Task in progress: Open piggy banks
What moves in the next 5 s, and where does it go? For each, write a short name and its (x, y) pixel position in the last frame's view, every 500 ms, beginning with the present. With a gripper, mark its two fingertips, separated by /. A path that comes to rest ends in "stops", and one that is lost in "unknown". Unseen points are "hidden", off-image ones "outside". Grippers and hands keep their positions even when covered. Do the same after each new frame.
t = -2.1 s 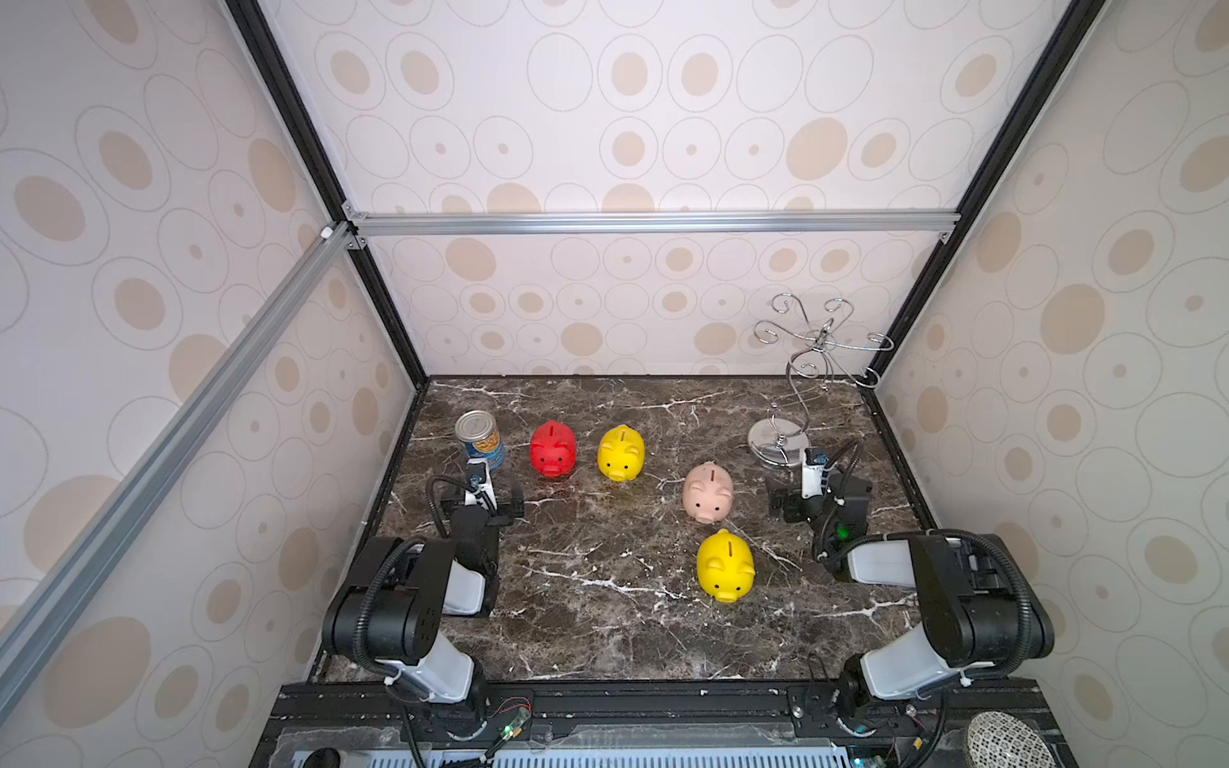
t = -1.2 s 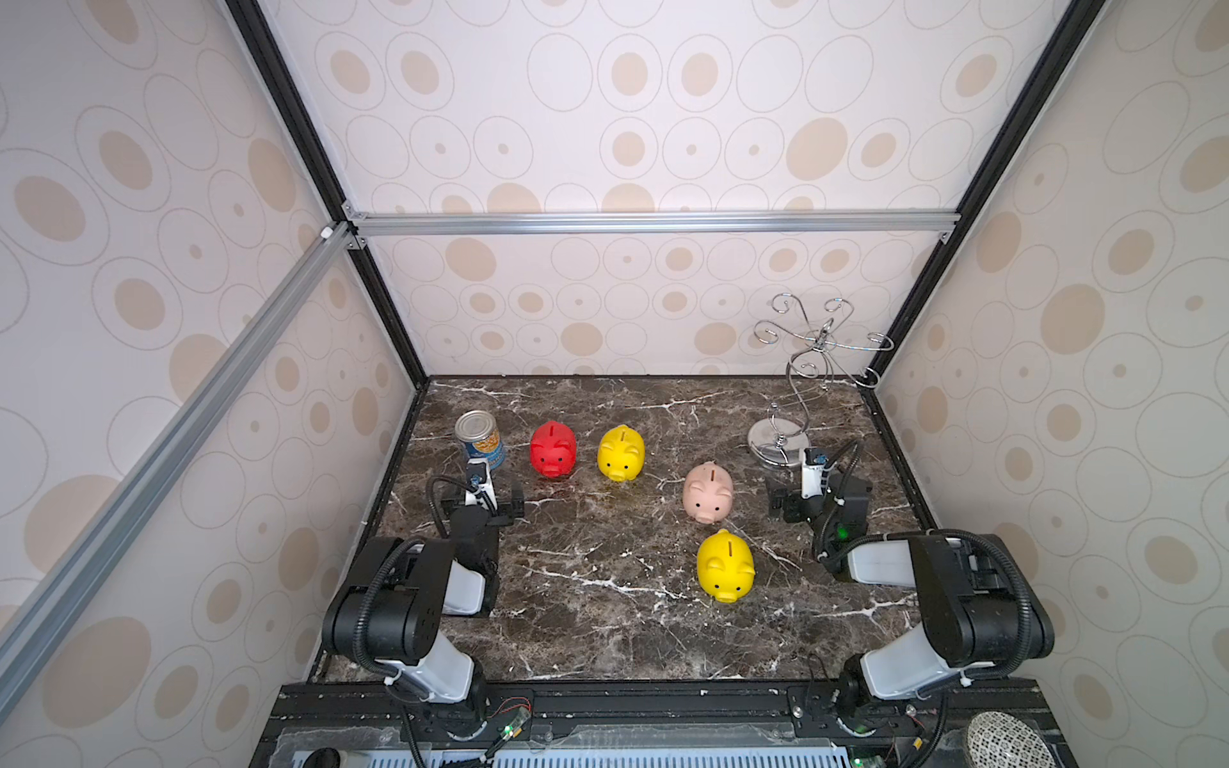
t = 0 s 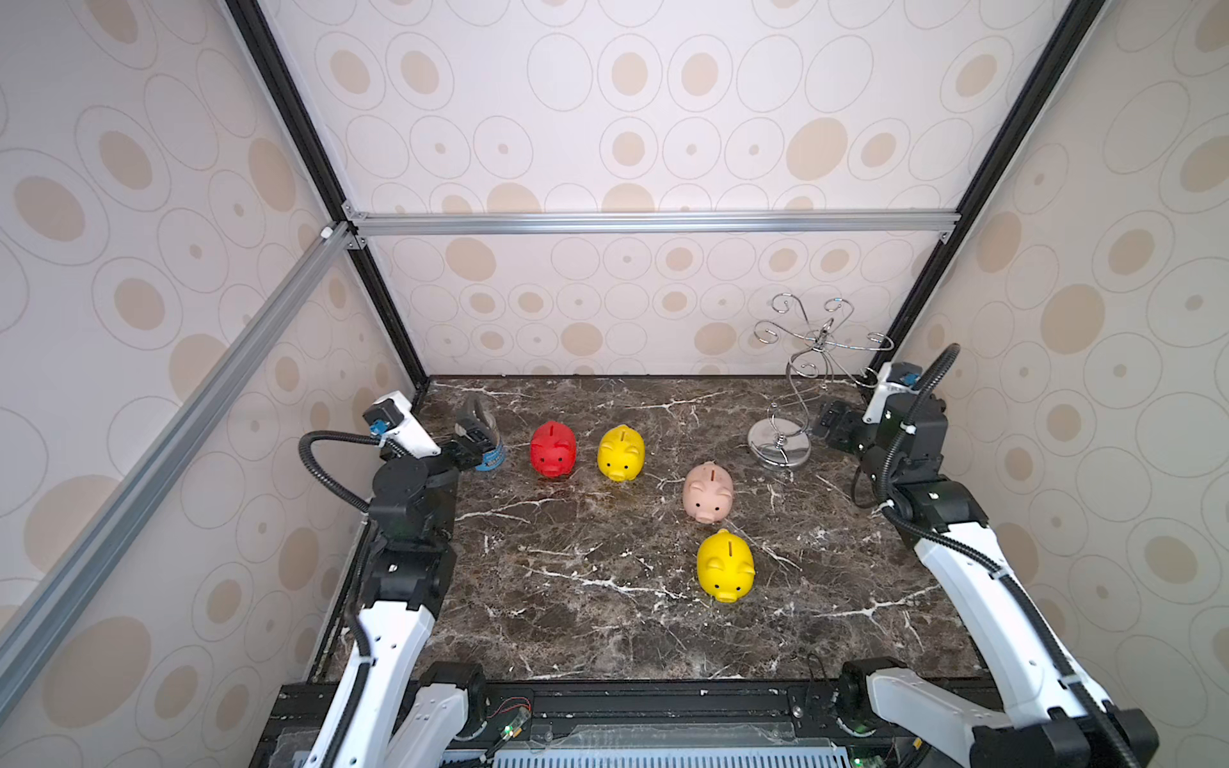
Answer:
yellow piggy bank: (726, 566) (726, 566) (726, 566) (723, 565) (714, 552) (696, 523) (677, 513) (657, 515) (657, 515) (651, 528) (643, 544)
pink piggy bank: (709, 492) (709, 492) (709, 492) (709, 492) (709, 486) (711, 472) (712, 466) (712, 465) hidden hidden hidden
robot's left gripper: (424, 419)/(472, 397) (490, 479)/(524, 460) (534, 520)/(565, 504) (546, 525)/(576, 509) (546, 523)/(575, 507) (546, 523)/(575, 507) (544, 520)/(574, 504) stops
robot's right gripper: (822, 400)/(867, 414) (762, 518)/(792, 521) (727, 538)/(766, 535) (717, 573)/(760, 565) (693, 574)/(733, 559) (685, 540)/(724, 521) (663, 539)/(699, 516) (655, 525)/(694, 499) (649, 488)/(677, 480) (633, 511)/(660, 504) (620, 522)/(650, 511)

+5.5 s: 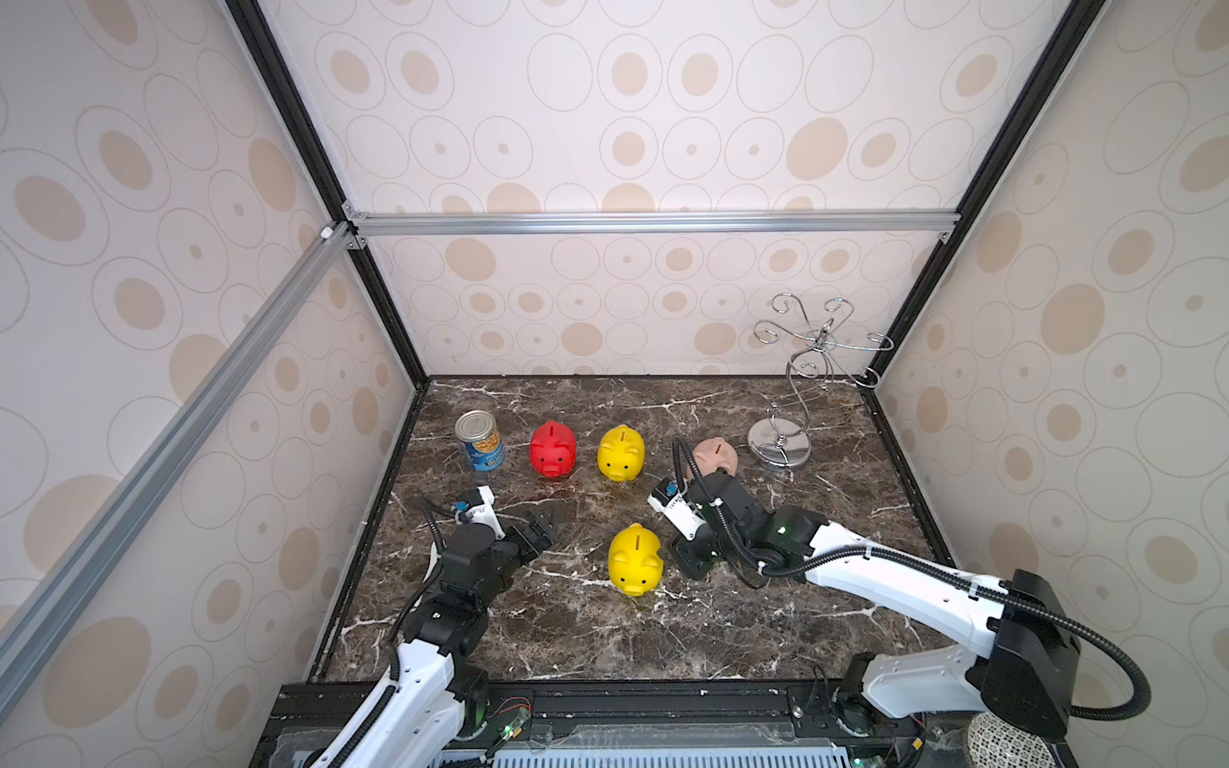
yellow piggy bank: (636, 561) (626, 565) (615, 570) (618, 570) (624, 559) (626, 563) (628, 564) (633, 544) (634, 536) stops
round black plug: hidden hidden hidden hidden (603, 566) (605, 573) (614, 576) (624, 555) (638, 548) (646, 544) (653, 539)
robot's left gripper: (527, 527)/(556, 505) (542, 533)/(572, 512) (543, 533)/(572, 512) (546, 529)/(575, 508) (560, 533)/(589, 515) (564, 534)/(594, 518) (565, 521)/(598, 507) (571, 519)/(604, 507) (590, 519)/(623, 511) (598, 515)/(636, 514) (602, 516)/(641, 516)
robot's right gripper: (659, 553)/(672, 537) (644, 569)/(653, 553) (640, 563)/(644, 556) (656, 580)/(659, 575) (659, 563)/(667, 552) (651, 544)/(672, 521) (640, 596)/(673, 559) (653, 572)/(686, 544) (664, 542)/(697, 520) (664, 527)/(696, 507) (662, 517)/(693, 499)

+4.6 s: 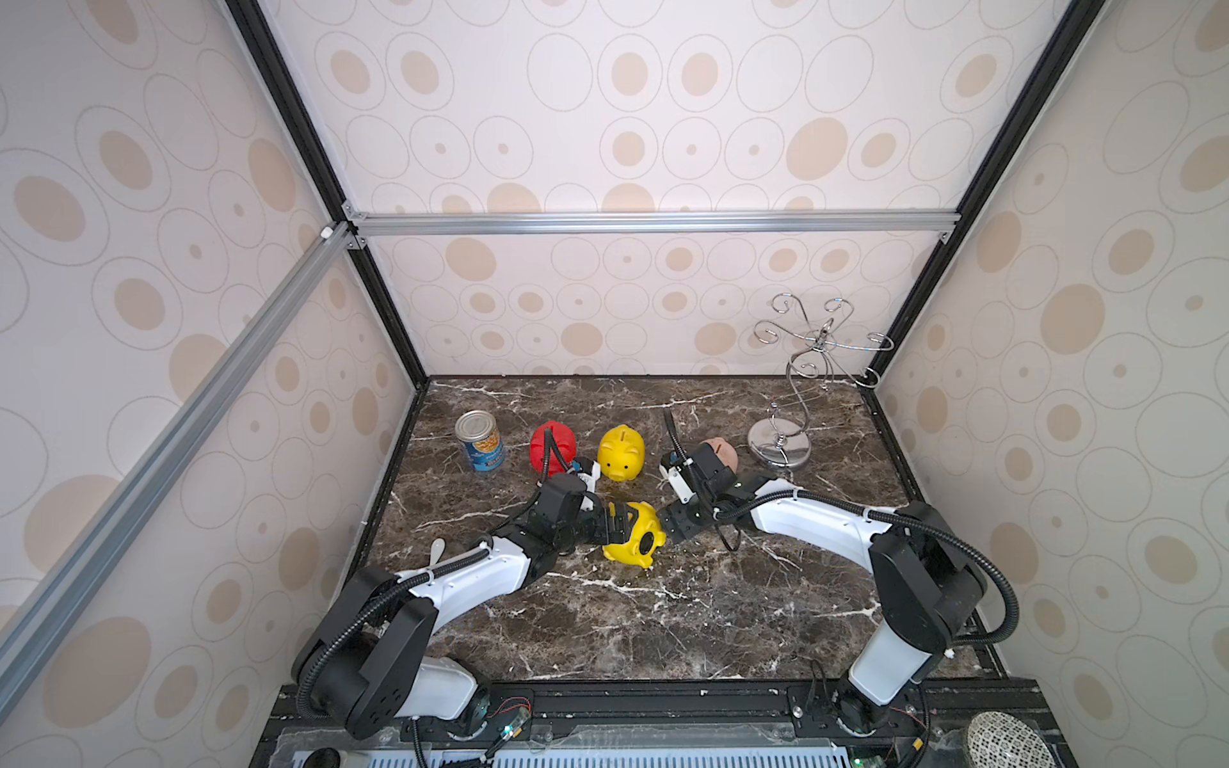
robot's right gripper: (663, 524)/(695, 504) (662, 517)/(693, 498) (662, 516)/(692, 498) (661, 516)/(691, 499) (675, 504)/(707, 490) (677, 537)/(688, 537) (659, 530)/(663, 531) (655, 535)/(657, 536) (651, 536)/(654, 538) stops

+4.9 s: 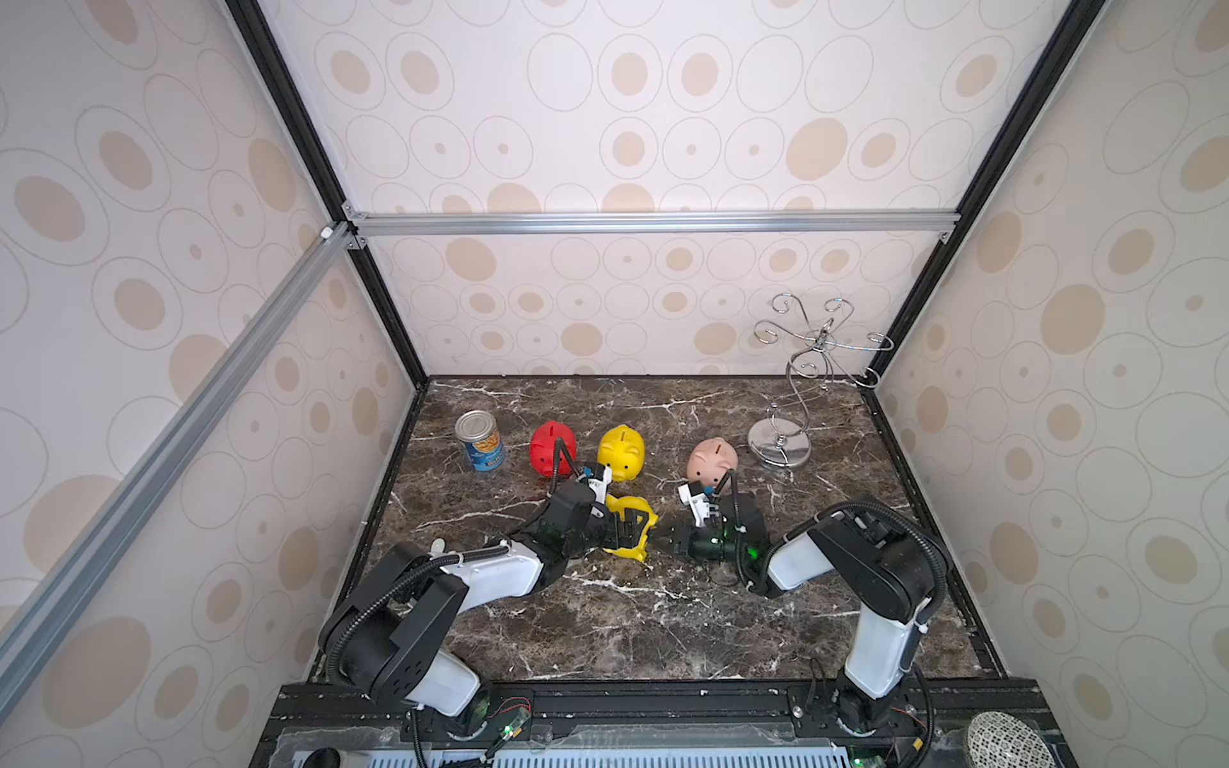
robot's right gripper: (644, 537)/(647, 539) (641, 536)/(642, 537) (638, 535)/(638, 535) (638, 537)/(638, 537) (633, 542)/(633, 542) (630, 544)/(630, 544) (626, 548)/(626, 548) (627, 548)/(627, 548) (630, 547)/(630, 547) (653, 548)/(653, 548) (662, 546)/(672, 536)

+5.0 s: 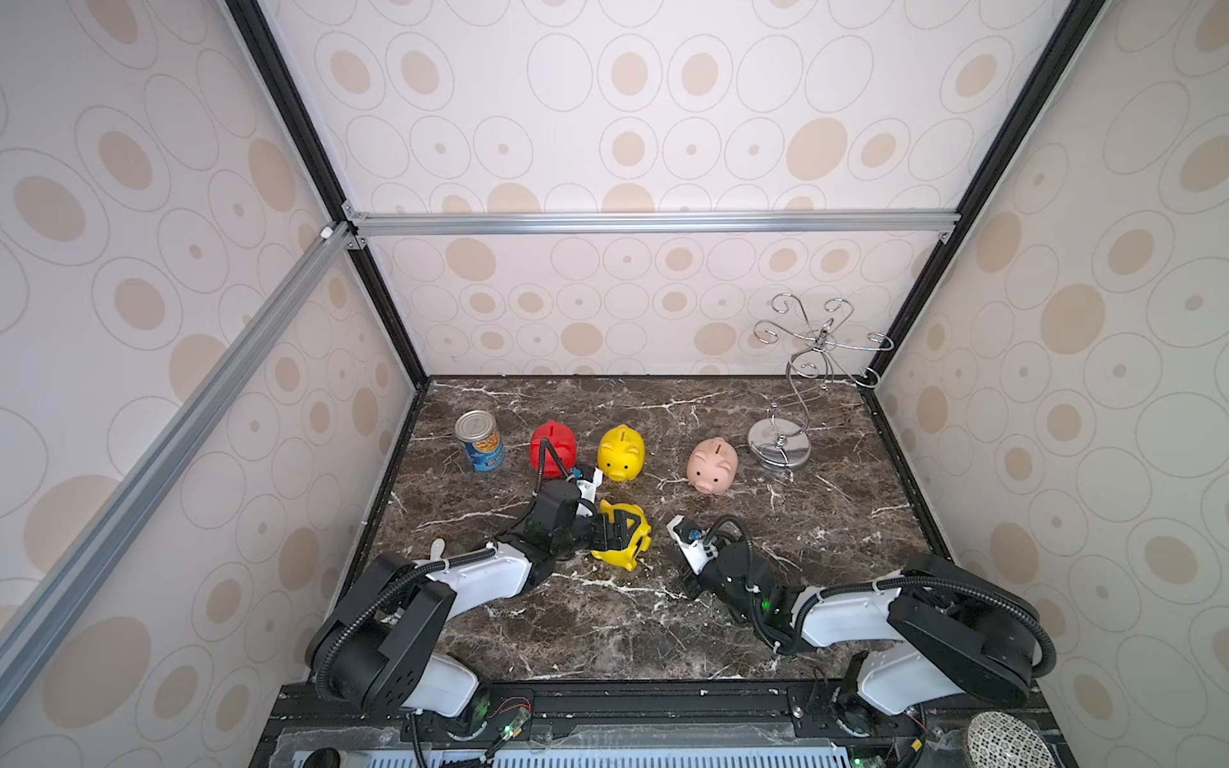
robot's right gripper: (662, 546)/(672, 536) (651, 563)/(662, 547) (641, 558)/(646, 550) (632, 554)/(636, 545) (629, 551)/(633, 544) stops

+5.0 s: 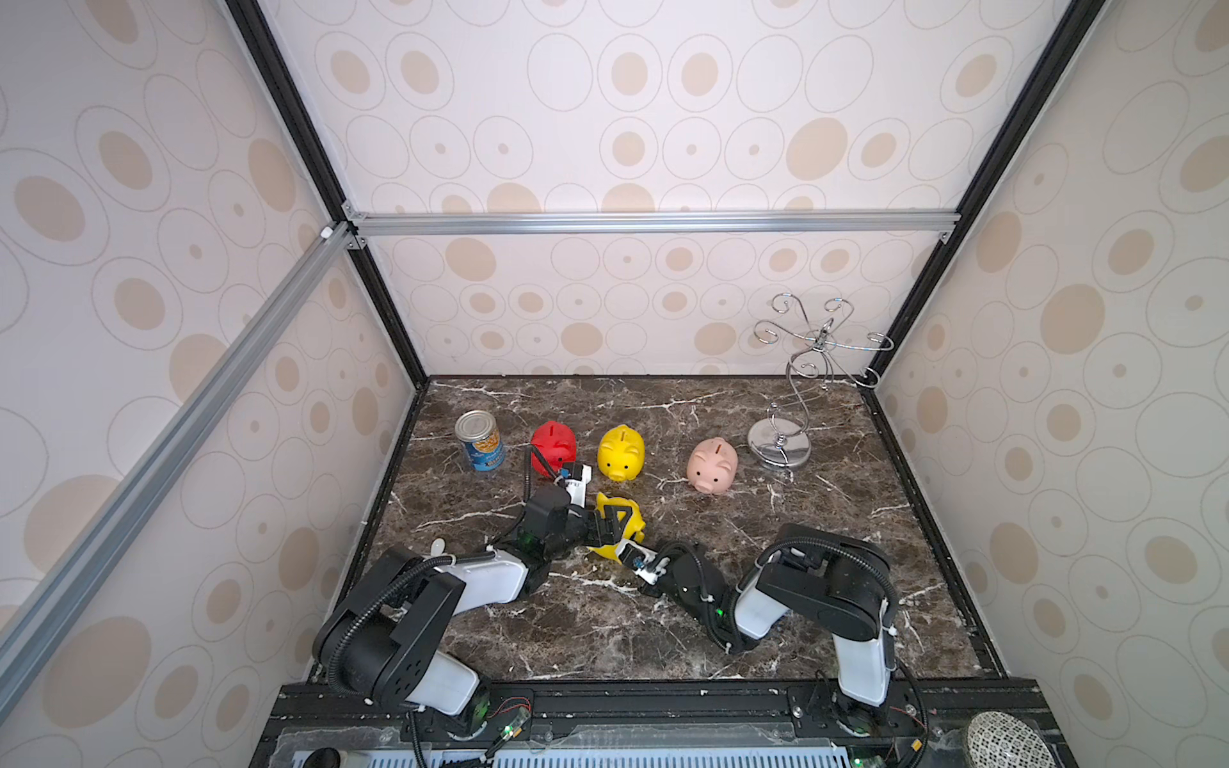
robot's left gripper: (602, 514)/(632, 514) (600, 513)/(631, 512) (603, 512)/(635, 511) (599, 510)/(633, 509) (556, 494)/(594, 485) (541, 496)/(580, 484) (547, 502)/(586, 491) (560, 504)/(598, 494) (574, 493)/(612, 484) (589, 507)/(624, 500) (597, 531)/(631, 525)
robot's right gripper: (627, 543)/(627, 543) (628, 541)/(628, 541) (658, 557)/(658, 557) (644, 533)/(664, 515) (615, 559)/(642, 526) (616, 544)/(648, 513) (655, 526)/(687, 502) (657, 519)/(683, 499) (641, 543)/(668, 522) (648, 542)/(677, 521) (648, 538)/(678, 516)

